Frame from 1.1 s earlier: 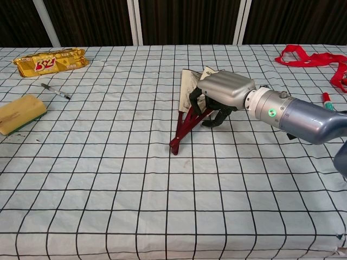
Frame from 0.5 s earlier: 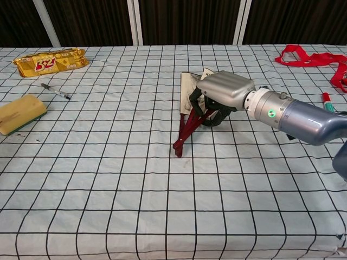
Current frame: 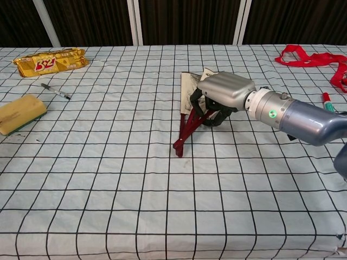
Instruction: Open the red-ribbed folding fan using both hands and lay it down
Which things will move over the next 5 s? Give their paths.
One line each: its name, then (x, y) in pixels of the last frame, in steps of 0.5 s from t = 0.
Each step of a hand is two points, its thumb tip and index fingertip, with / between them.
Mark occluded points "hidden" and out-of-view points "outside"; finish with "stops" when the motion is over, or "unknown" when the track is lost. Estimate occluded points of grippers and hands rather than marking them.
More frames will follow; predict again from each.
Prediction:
red-ribbed folding fan: (197, 101) (196, 102) (196, 88) (178, 46) (179, 28) (176, 21) (173, 20) (168, 18) (165, 17) (164, 15) (164, 9)
left robot hand: outside outside outside outside outside outside (63, 14)/(77, 0) (103, 24)/(114, 0) (130, 27)/(135, 0) (137, 21)/(135, 1) (126, 9)/(124, 2)
right robot hand: (203, 123)/(202, 116) (197, 116)/(196, 109) (189, 92)/(192, 85) (168, 40)/(170, 29) (163, 15)/(164, 5) (158, 3)/(160, 0) (157, 2)/(159, 0) outside outside outside outside

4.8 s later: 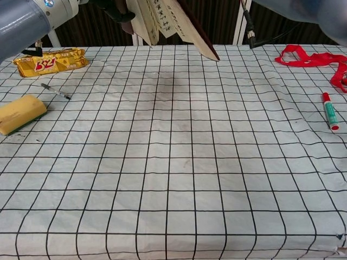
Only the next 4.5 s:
red-ribbed folding fan: (163, 14) (165, 3) (194, 1) (203, 8) (209, 21) (218, 40) (225, 62) (226, 83) (225, 98) (225, 104)
left robot hand: (134, 15)/(130, 3) (113, 0)/(114, 0) outside (99, 1)/(100, 0) (101, 11)/(99, 2) (107, 34)/(103, 25) (107, 58)/(102, 51) (104, 69)/(101, 64) (96, 85)/(100, 69) (76, 83)/(91, 42)
right robot hand: outside (181, 1)/(183, 0) (213, 2)/(215, 0) (231, 9)/(232, 1) (245, 20)/(245, 9) (254, 39)/(255, 28) (266, 61)/(267, 51) (277, 87)/(265, 70) (281, 105)/(257, 58) (299, 120)/(269, 68)

